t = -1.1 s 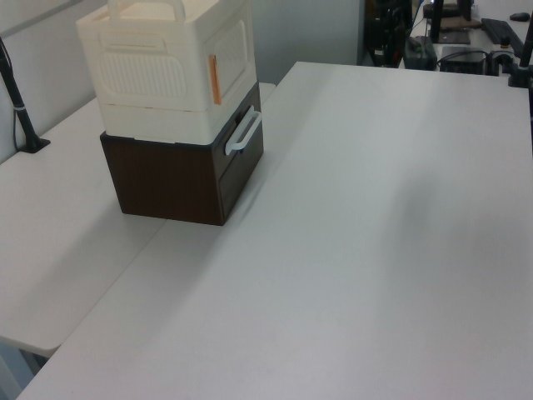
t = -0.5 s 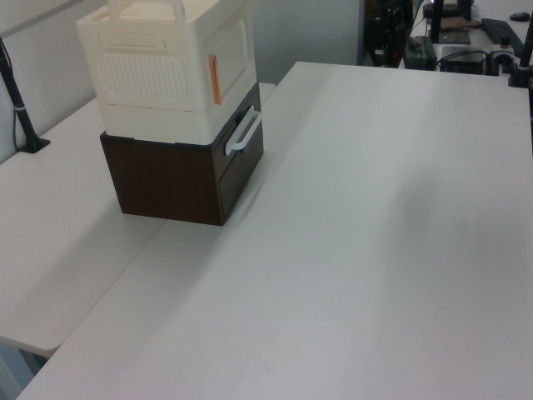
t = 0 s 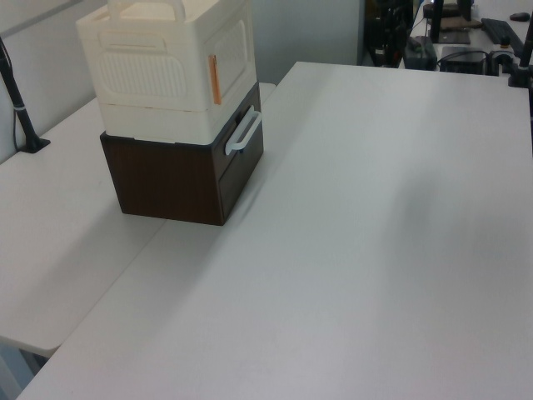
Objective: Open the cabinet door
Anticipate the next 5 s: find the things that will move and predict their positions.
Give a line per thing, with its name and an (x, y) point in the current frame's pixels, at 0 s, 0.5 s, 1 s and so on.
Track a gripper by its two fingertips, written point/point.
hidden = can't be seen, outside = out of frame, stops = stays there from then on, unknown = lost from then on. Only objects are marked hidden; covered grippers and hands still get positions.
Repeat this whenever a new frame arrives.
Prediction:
cream cabinet door with orange handle: (227, 60) (227, 60) (227, 60) (227, 60) (227, 60) (227, 60) (227, 60) (227, 60) (233, 60) (255, 56) (288, 46)
gripper: (403, 47)/(385, 63) (366, 50)/(348, 65) (295, 52)/(275, 64) (259, 63)/(238, 74) (235, 66)/(218, 78) (224, 67)/(211, 76) (218, 73)/(210, 79) (217, 76)/(212, 80) (228, 76)/(223, 79) (286, 70)/(279, 75) (383, 39)/(366, 56)

